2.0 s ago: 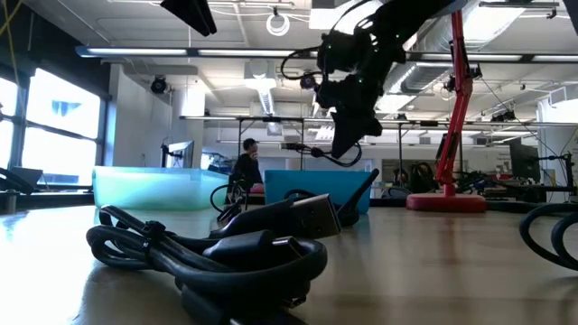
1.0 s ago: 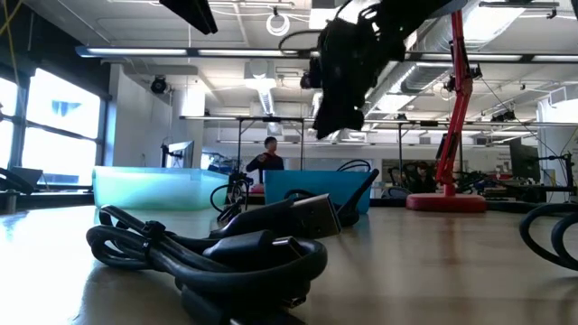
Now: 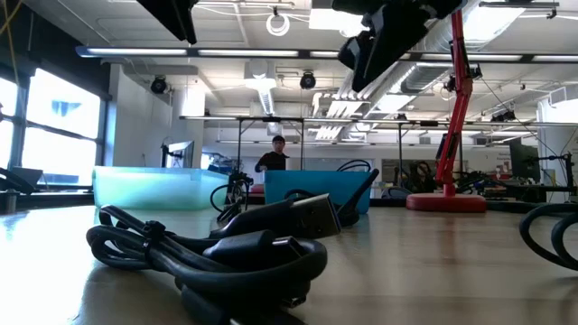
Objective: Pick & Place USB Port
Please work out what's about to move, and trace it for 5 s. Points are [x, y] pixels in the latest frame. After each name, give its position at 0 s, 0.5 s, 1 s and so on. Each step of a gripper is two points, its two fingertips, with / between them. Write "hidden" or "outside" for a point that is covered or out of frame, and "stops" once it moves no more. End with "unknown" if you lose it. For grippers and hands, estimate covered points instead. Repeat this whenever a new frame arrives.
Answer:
black coiled USB cable: [331, 201] [331, 201] [331, 201] [329, 199] [317, 197] [301, 132] [292, 41] [294, 2] hidden hidden hidden
robot's left gripper: [193, 43]/[182, 40] [171, 62]/[155, 58] [135, 28]/[116, 21] [130, 18]/[110, 10] [132, 19]/[113, 13] [139, 18]/[122, 13] outside outside outside outside outside
robot's right gripper: [367, 80]/[356, 90] [312, 111]/[302, 114] [312, 149]/[304, 150] [310, 186]/[302, 184] [311, 199]/[310, 198] [316, 182]/[316, 182] [289, 13]/[289, 13] outside outside outside outside

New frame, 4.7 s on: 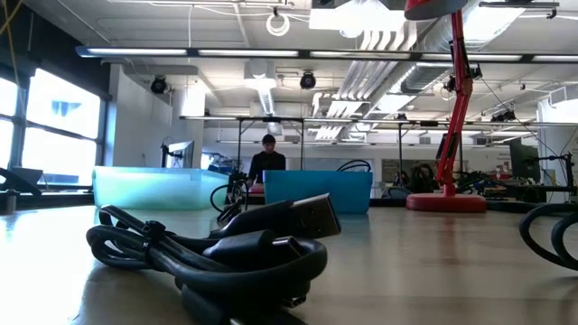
black coiled USB cable: hidden hidden hidden [262, 10] [228, 45] [194, 80] hidden hidden hidden hidden hidden
robot's left gripper: outside outside outside outside [178, 39]/[178, 39] [167, 73]/[167, 73] [174, 110]/[174, 110] [173, 126]/[171, 127] [183, 109]/[173, 105] [221, 74]/[195, 81] [242, 109]/[213, 115]
robot's right gripper: outside outside outside outside outside/[346, 6] [360, 6]/[360, 17] [368, 15]/[368, 24] [381, 25]/[380, 32] stops

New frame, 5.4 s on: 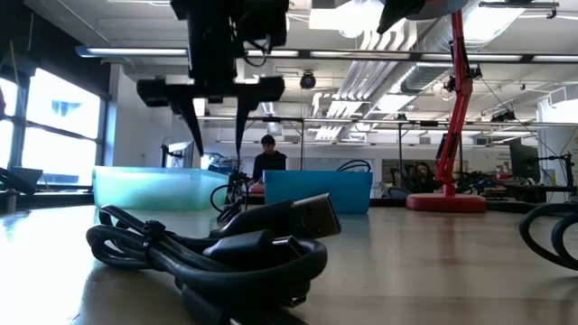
thin black bundled USB cable: [230, 201] [230, 201] [243, 171] [265, 120] [287, 70] [299, 88] [307, 123] [305, 152] hidden hidden hidden
robot's left gripper: [234, 151]/[202, 153] [240, 195]/[208, 196] [219, 225]/[215, 225] [215, 168]/[211, 168] [284, 71]/[282, 72] [297, 86]/[297, 86] [310, 125]/[311, 124] [308, 141]/[309, 140] [311, 117]/[309, 109] outside outside
robot's right gripper: [382, 25]/[380, 32] [381, 79]/[379, 82] [370, 71]/[368, 77] outside outside outside outside outside outside outside outside/[573, 2]

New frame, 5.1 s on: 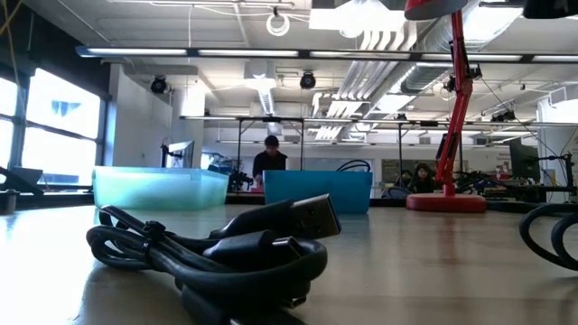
black looped USB cable: hidden hidden hidden hidden hidden hidden [573, 162] [524, 79] hidden hidden hidden

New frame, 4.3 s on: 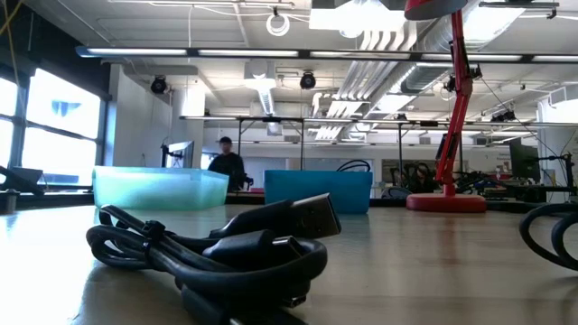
black looped USB cable: hidden hidden [235, 8] [221, 49] [145, 133] [160, 161] [159, 187] [158, 198] stops
black bundled USB cable: [567, 237] [567, 237] [567, 237] [567, 237] [567, 237] [567, 237] [567, 237] [567, 237] [567, 237] [567, 237] [539, 212]
robot's left gripper: outside outside outside [196, 48]/[196, 48] [124, 116]/[123, 116] [141, 127]/[137, 127] [142, 107]/[128, 108] outside [154, 2]/outside [139, 26]/[99, 5] [140, 32]/[97, 9]

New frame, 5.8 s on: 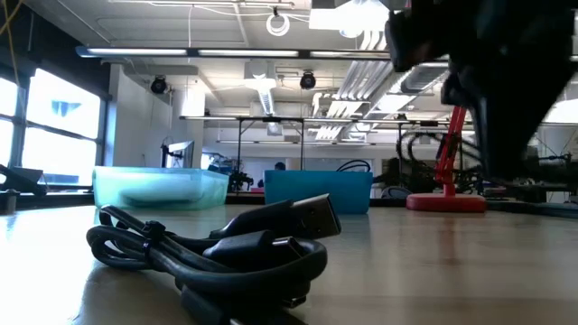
black bundled USB cable: [483, 162] [400, 139] [333, 120] hidden hidden hidden hidden hidden hidden hidden hidden
black USB cable with twist tie: [217, 255] [217, 255] [217, 255] [217, 255] [217, 255] [217, 255] [217, 255] [217, 255] [217, 255] [198, 201] [167, 110]
robot's left gripper: outside outside outside outside [69, 21]/outside [76, 20]/outside [101, 10]/outside [176, 54]/[49, 44] [151, 182]/[15, 195] [127, 249]/[103, 256] [125, 99]/[122, 99]
robot's right gripper: [492, 181]/[491, 181] [345, 82]/[345, 83] [327, 131]/[330, 133] [287, 91]/[293, 98] outside outside outside outside outside outside outside

